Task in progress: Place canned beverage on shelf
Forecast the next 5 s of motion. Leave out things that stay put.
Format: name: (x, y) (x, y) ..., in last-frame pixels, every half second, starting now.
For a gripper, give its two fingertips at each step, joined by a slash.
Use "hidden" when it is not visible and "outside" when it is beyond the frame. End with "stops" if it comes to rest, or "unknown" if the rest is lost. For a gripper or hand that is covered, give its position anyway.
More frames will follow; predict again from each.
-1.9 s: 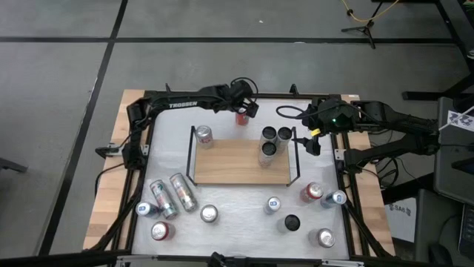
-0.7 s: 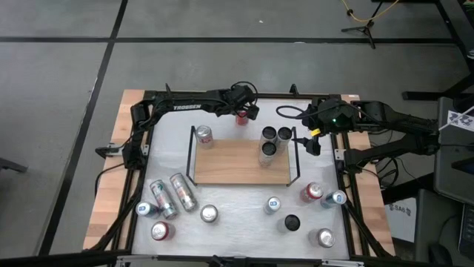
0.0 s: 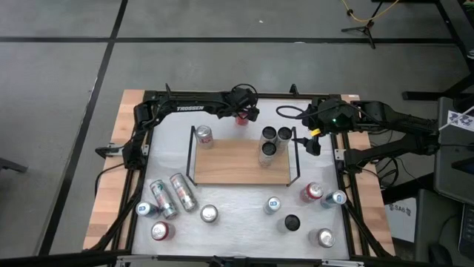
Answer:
red soda can: (242, 115) (242, 115) (242, 114) (239, 112) (236, 110) (233, 107) (229, 116) (224, 128) (224, 132) (223, 135) (223, 137)
robot's left gripper: (236, 105)/(252, 111) (235, 107)/(250, 113) (237, 108)/(248, 113) (238, 107)/(248, 114) (234, 105)/(243, 114) (227, 100)/(235, 111) (221, 112)/(226, 124) (223, 120)/(225, 133) (225, 127)/(226, 139) stops

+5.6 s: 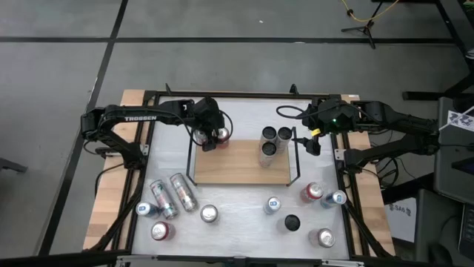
robot's left gripper: (222, 129)/(223, 141) (223, 130)/(222, 143) (223, 130)/(222, 143) (223, 128)/(222, 144) (223, 128)/(222, 144) (225, 121)/(224, 138) (205, 100)/(208, 118) (191, 113)/(194, 130) stops
robot's right gripper: (292, 139)/(295, 119) (292, 139)/(295, 118) (292, 139)/(295, 119) (292, 139)/(295, 119) (292, 139)/(295, 118) (292, 139)/(295, 119) (292, 139)/(295, 119) (292, 139)/(295, 119) (286, 135)/(289, 114) (285, 159)/(282, 141) (289, 200)/(293, 184)

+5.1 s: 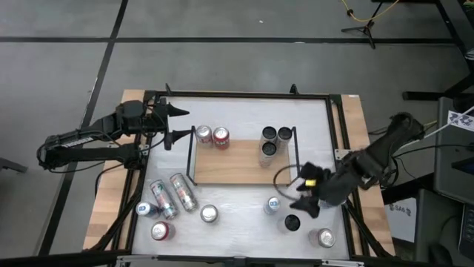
robot's right gripper: (290, 206)/(296, 191) (294, 224)/(306, 211) (291, 225)/(304, 213) (288, 223)/(303, 210) (285, 224)/(300, 211) (284, 227)/(299, 213) (281, 226)/(296, 212) (280, 230)/(295, 215) (282, 231)/(298, 218) (284, 228)/(298, 218) (285, 226)/(296, 218)

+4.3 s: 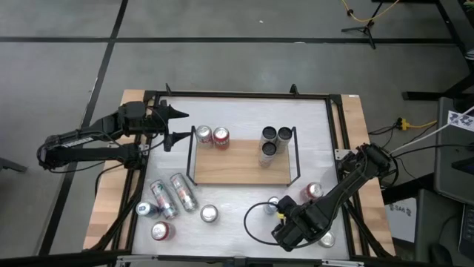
robot's right gripper: (282, 230)/(297, 217) (285, 226)/(296, 218) (287, 224)/(297, 215) (293, 212)/(301, 201) (289, 198)/(294, 185) (286, 189)/(289, 176) (286, 177)/(288, 164) (285, 166)/(286, 153) (284, 160)/(285, 147) stops

